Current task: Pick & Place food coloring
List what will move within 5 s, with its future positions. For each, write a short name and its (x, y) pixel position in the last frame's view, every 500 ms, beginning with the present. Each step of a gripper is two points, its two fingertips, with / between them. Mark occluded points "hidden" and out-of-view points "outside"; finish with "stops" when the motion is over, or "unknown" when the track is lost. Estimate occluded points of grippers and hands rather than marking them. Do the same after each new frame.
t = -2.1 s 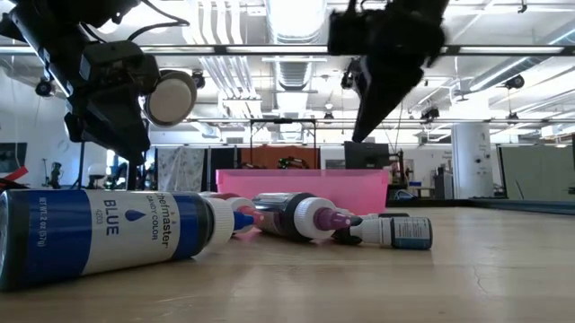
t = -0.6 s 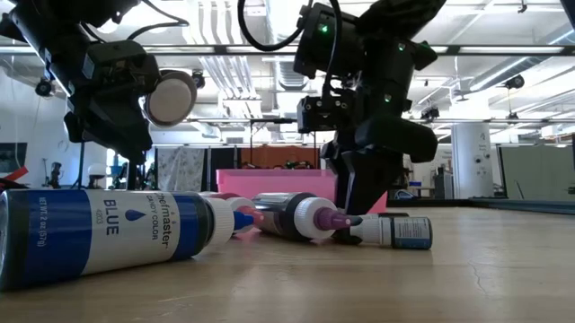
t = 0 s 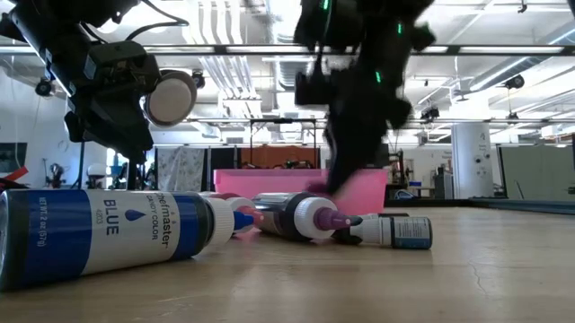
robot's left gripper: (145, 158)/(152, 150) (148, 156)/(156, 147) (185, 151)/(197, 137) (219, 155)/(231, 146) (209, 189)/(226, 184) (219, 206)/(237, 204) (216, 210)/(235, 208) (212, 217)/(223, 216) (206, 223)/(215, 223) (209, 222)/(210, 222) (280, 131)/(280, 131)
robot's right gripper: (327, 190)/(327, 190) (299, 114)/(315, 122) (345, 111)/(366, 119) (449, 114)/(469, 113) (479, 133)/(500, 137) (468, 134)/(486, 138) (460, 140)/(477, 143) (458, 140)/(475, 143) (458, 139)/(475, 143) stops

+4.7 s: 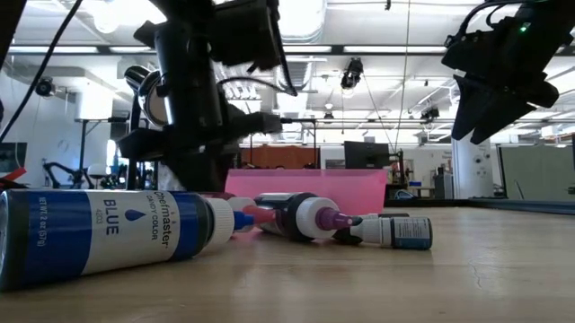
robot's left gripper: (216, 213)/(216, 212) (302, 100)/(303, 100) (277, 114)/(294, 110) (267, 105)/(281, 98) (192, 128)/(200, 122) (175, 114)/(183, 95) (170, 118)/(177, 98) (172, 117)/(181, 98) (173, 117)/(181, 98) (177, 115)/(187, 97) (167, 122)/(173, 103)
robot's right gripper: (455, 139)/(472, 142) (453, 138)/(470, 141) (453, 138)/(468, 141) (399, 93)/(399, 103) (355, 141)/(343, 140) (317, 186)/(304, 179) (321, 227)/(305, 217) (336, 227)/(325, 222) (299, 158)/(299, 159) (303, 62)/(316, 72) (371, 45)/(371, 59)

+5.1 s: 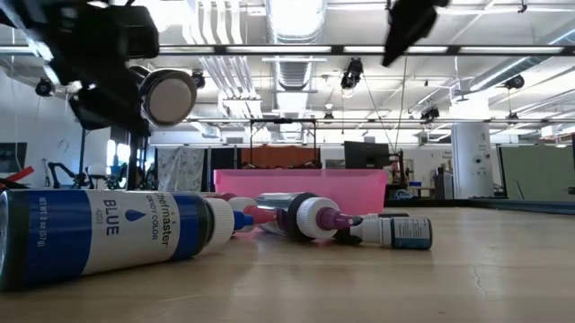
small dark food coloring bottle: (381, 223) (381, 223) (381, 223) (381, 223) (381, 223) (374, 206) (342, 121) hidden hidden hidden hidden
robot's left gripper: (147, 132)/(144, 112) (123, 148)/(114, 130) (133, 147)/(120, 133) (133, 147)/(121, 133) (137, 147)/(128, 133) (142, 147)/(135, 133) (148, 146)/(144, 134) (151, 145)/(150, 131) (158, 143)/(159, 131) (157, 157)/(143, 152) (111, 185)/(80, 187)
robot's right gripper: (386, 54)/(385, 67) (443, 79)/(435, 99) (411, 104)/(388, 127) (363, 188)/(351, 185) (367, 241)/(359, 230) (364, 241)/(363, 239) (325, 107)/(329, 106) (326, 91)/(337, 96) (392, 112)/(383, 128) (435, 173)/(423, 185) (508, 156)/(511, 183)

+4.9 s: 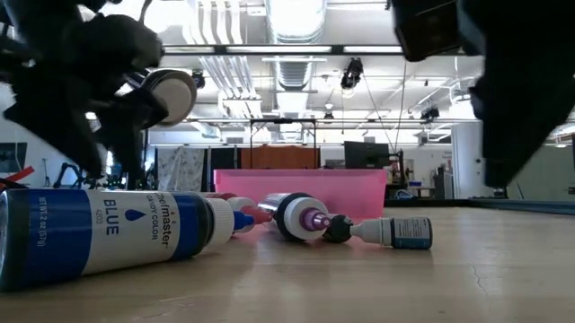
robot's left gripper: (136, 179)/(109, 179) (106, 186)/(61, 194) (104, 224)/(58, 234) (50, 226)/(28, 228) outside outside outside outside outside outside outside
robot's right gripper: (491, 158)/(493, 182) (474, 161)/(484, 183) (475, 166)/(484, 186) (480, 174)/(487, 191) (517, 242)/(529, 245) (482, 232)/(493, 230) (442, 171)/(453, 169) (437, 170)/(447, 167) (436, 170)/(446, 167) (436, 172)/(446, 169) (440, 177)/(450, 173)

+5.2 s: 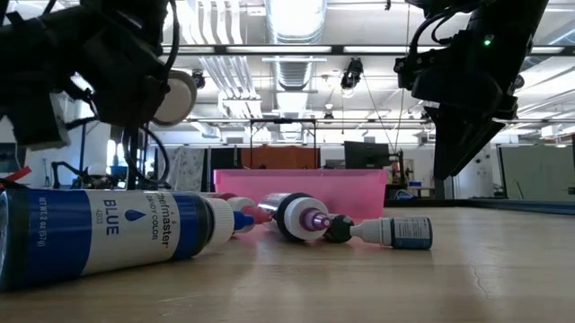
robot's left gripper: outside outside (147, 82)/(150, 73) (136, 21)/(154, 5) (100, 43)/(117, 26) outside outside outside outside outside outside
robot's right gripper: (438, 178)/(449, 174) (437, 179)/(448, 175) (438, 179)/(448, 175) (410, 182)/(419, 180) (405, 182)/(415, 181) (406, 182)/(416, 181) (407, 183)/(417, 182) stops

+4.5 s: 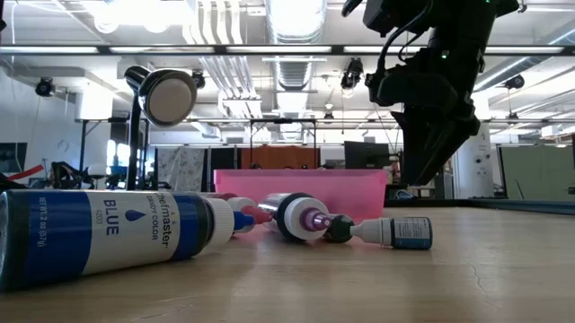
large dark bottle with white label: hidden hidden hidden hidden hidden hidden hidden (155, 109) (248, 123) (243, 161) (241, 172)
robot's left gripper: outside outside outside outside outside outside outside (142, 81)/(147, 77) (237, 98)/(242, 97) (237, 137)/(242, 138) (236, 148)/(241, 149)
robot's right gripper: (409, 183)/(420, 184) (409, 183)/(420, 184) (409, 183)/(420, 184) (409, 183)/(420, 184) (409, 183)/(420, 184) (409, 183)/(420, 184) (396, 142)/(409, 146) (435, 116)/(449, 121) (440, 117)/(454, 122) (438, 116)/(452, 121) (430, 112)/(445, 117)

